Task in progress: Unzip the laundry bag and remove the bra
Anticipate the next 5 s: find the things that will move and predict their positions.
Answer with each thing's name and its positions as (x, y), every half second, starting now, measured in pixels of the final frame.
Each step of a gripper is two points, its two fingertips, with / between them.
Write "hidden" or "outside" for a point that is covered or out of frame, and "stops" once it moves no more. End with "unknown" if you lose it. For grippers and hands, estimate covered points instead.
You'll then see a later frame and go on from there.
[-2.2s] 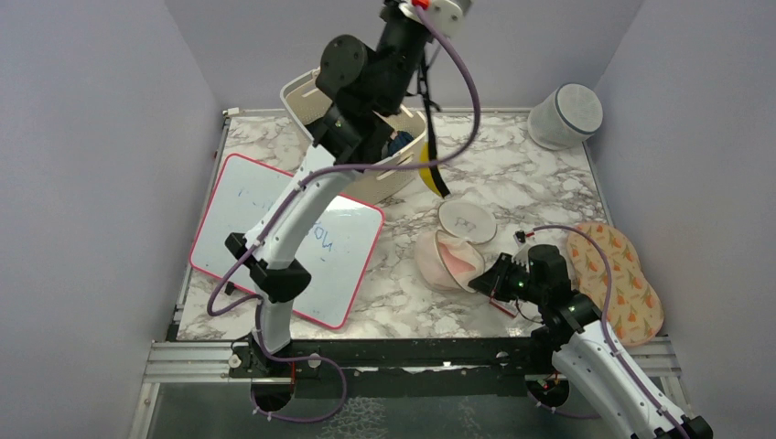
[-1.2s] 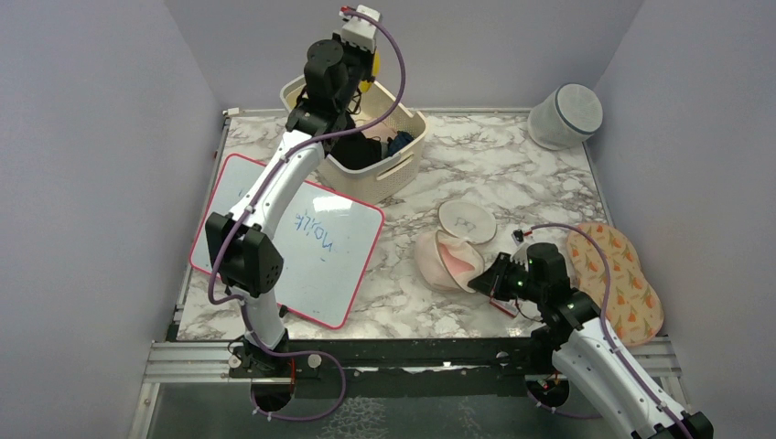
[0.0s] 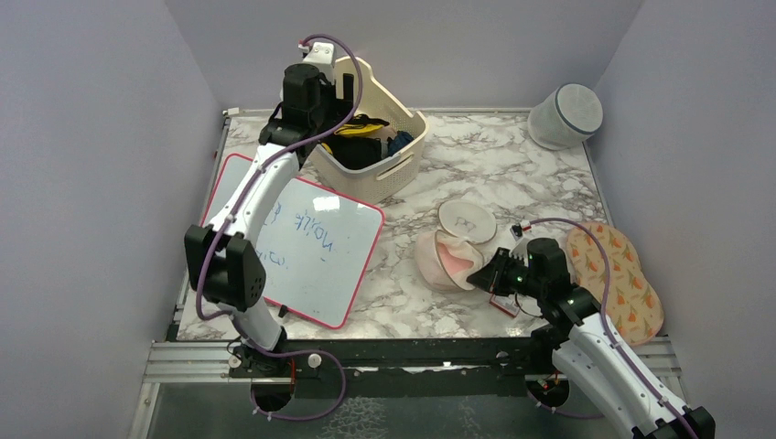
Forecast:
pink bra: (452, 261) (452, 261) (452, 261) (452, 261) hidden (438, 267) hidden (439, 260) (437, 256) (436, 259) (437, 267)
round beige mesh laundry bag: (455, 247) (455, 247) (455, 247) (455, 249) (456, 253) (452, 257) (452, 257) (452, 256) (452, 254) (448, 254) (441, 258)
robot's left gripper: (314, 95)/(349, 99) (380, 184)/(414, 196) (453, 238)/(469, 253) (448, 261)/(456, 268) (429, 277)/(436, 284) (419, 285)/(428, 292) (443, 269)/(452, 279) (444, 270)/(448, 286) (442, 269)/(443, 278) (439, 273)/(439, 276) (436, 283)/(436, 285)
robot's right gripper: (468, 278)/(470, 279) (468, 278)/(470, 278) (465, 281)/(467, 282) (464, 281)/(467, 282) (463, 301)/(466, 302) (461, 302)/(464, 304) (461, 299)/(464, 300) (462, 297)/(465, 298) (462, 298)/(466, 299) (464, 293)/(467, 294) (468, 271)/(472, 272)

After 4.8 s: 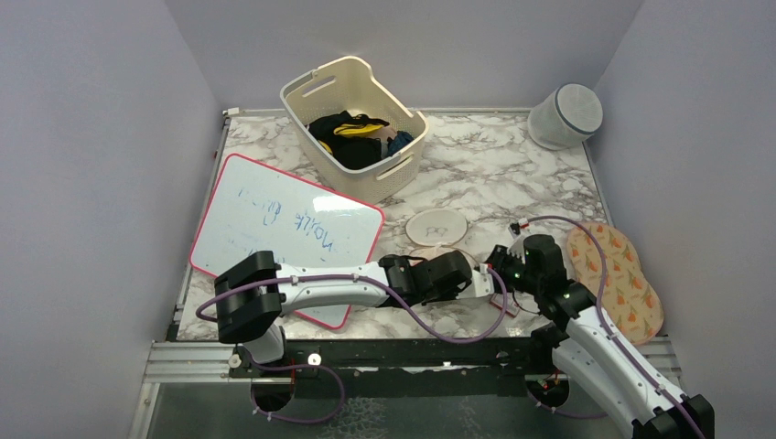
pink bra: (436, 266) (437, 269) (434, 270) (434, 270) (427, 284) (433, 280) (439, 269) (442, 259) (448, 255) (457, 254) (466, 246)
round beige mesh laundry bag: (441, 257) (441, 259) (439, 262) (439, 262) (418, 270) (418, 269) (419, 272) (423, 272) (424, 270) (423, 268) (433, 260)
robot's left gripper: (438, 281)/(438, 283) (434, 287)/(434, 290) (433, 285)/(434, 287) (434, 285)/(434, 288) (433, 280)/(433, 283) (439, 261)/(440, 264) (427, 261)/(429, 263) (430, 252)/(432, 254) (430, 243)/(432, 244) (444, 252)/(446, 254) (461, 235)/(464, 237)
robot's right gripper: (466, 276)/(469, 277) (471, 274)/(475, 276) (460, 276)/(472, 278) (455, 280)/(468, 283) (458, 272)/(467, 274) (455, 273)/(464, 274) (453, 274)/(464, 276) (451, 278)/(465, 280) stops

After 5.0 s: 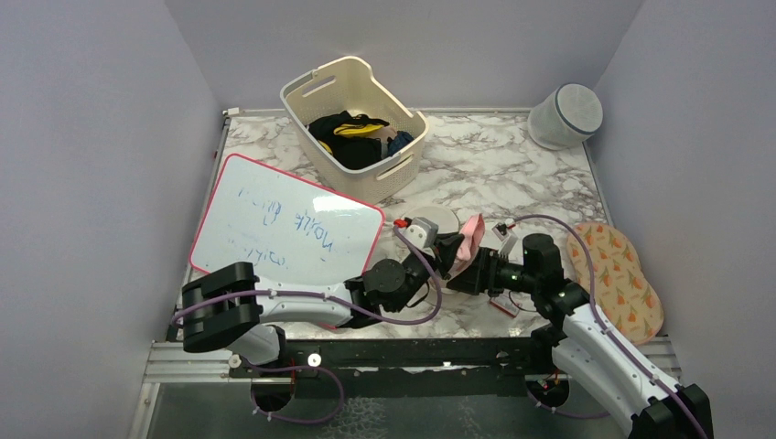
pink bra: (467, 245) (453, 236) (439, 194) (409, 141) (374, 123) (355, 147) stops
round beige mesh laundry bag: (434, 260) (438, 260) (441, 260) (441, 258) (441, 258) (441, 258) (445, 258) (449, 254) (457, 244) stops
robot's left gripper: (461, 233)/(463, 234) (434, 229)/(436, 231) (422, 178)/(424, 179) (382, 80)/(386, 81) (351, 99)/(391, 111) (395, 163)/(428, 186) (421, 208)/(446, 240) (402, 190)/(432, 219) (369, 175)/(409, 198) (333, 164)/(381, 180) (325, 163)/(374, 177)
robot's right gripper: (448, 284)/(461, 284) (454, 281)/(469, 284) (454, 277)/(470, 279) (455, 277)/(472, 278) (455, 274)/(472, 275) (455, 269)/(472, 271) (458, 276)/(477, 281) (465, 244)/(489, 252) (476, 198)/(512, 199) (432, 212)/(464, 203) (398, 237)/(421, 225)

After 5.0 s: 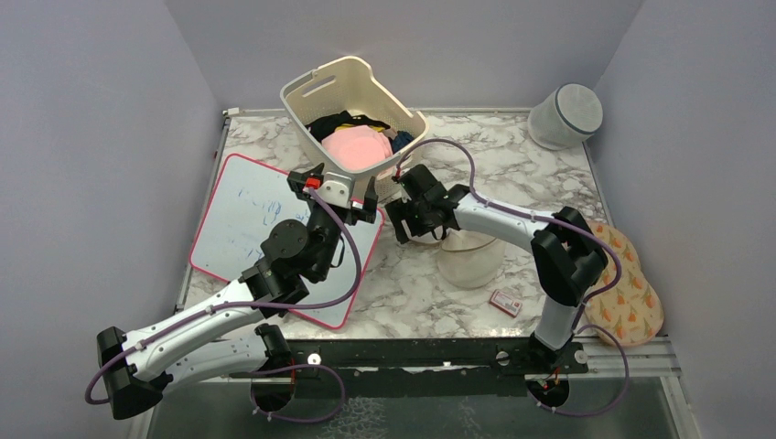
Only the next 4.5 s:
round beige mesh laundry bag: (456, 244) (456, 244) (456, 244) (457, 244) (459, 243) (463, 251) (465, 254) stops
robot's left gripper: (325, 163)/(374, 177) (317, 161)/(366, 173) (313, 160)/(362, 170) (312, 159)/(361, 167) (317, 159)/(365, 168) (371, 168)/(408, 189) (376, 171)/(413, 193) (379, 172)/(415, 194) (378, 172)/(414, 195) (322, 142)/(366, 156)
robot's right gripper: (398, 237)/(422, 225) (389, 228)/(401, 223) (398, 223)/(403, 221) (400, 222)/(402, 221) (413, 213)/(414, 213) (440, 228)/(441, 228) (472, 232)/(474, 233) (496, 263)/(499, 265) (475, 238)/(499, 243) (474, 204)/(507, 187)

